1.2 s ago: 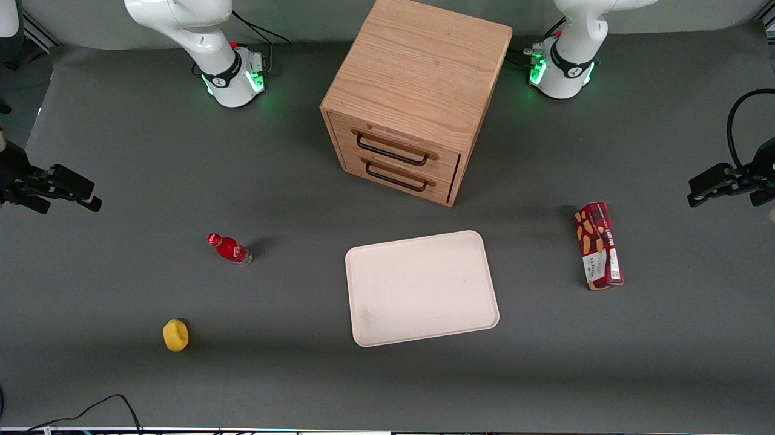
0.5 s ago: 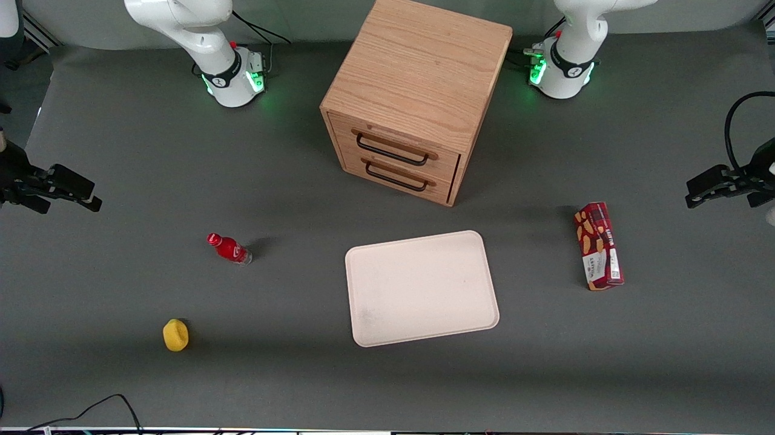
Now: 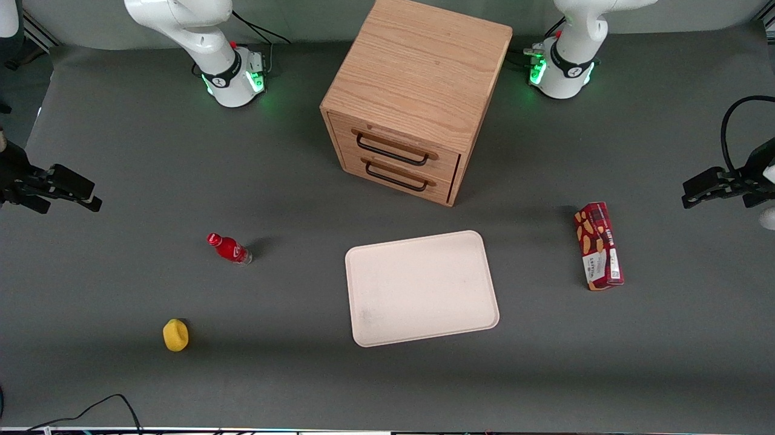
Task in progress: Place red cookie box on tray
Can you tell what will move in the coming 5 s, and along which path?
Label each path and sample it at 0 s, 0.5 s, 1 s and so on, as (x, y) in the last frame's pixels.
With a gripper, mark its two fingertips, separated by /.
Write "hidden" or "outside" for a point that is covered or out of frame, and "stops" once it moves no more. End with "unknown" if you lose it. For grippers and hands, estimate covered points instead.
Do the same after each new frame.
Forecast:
red cookie box: (598, 245) (598, 245) (598, 245) (598, 245) (594, 246) (556, 253) (518, 260) (482, 267) (479, 272) (477, 277) (476, 279)
gripper: (686, 204)/(742, 203) (682, 203)/(738, 202) (656, 212)/(706, 212) (604, 235)/(642, 236) (597, 250)/(609, 250) (587, 256)/(590, 256) (500, 268)/(503, 267) (481, 276)/(484, 275) (458, 283)/(480, 279) (490, 265)/(529, 259) (610, 229)/(659, 224)

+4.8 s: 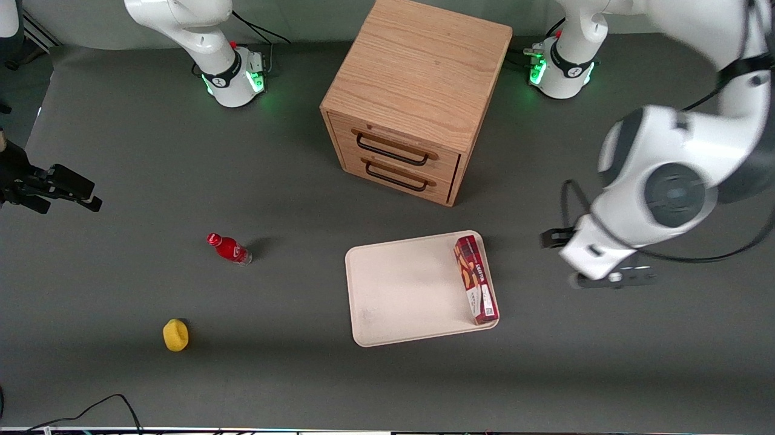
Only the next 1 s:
gripper: (555, 243)/(600, 240) (657, 207)/(710, 203) (680, 192)/(735, 186)

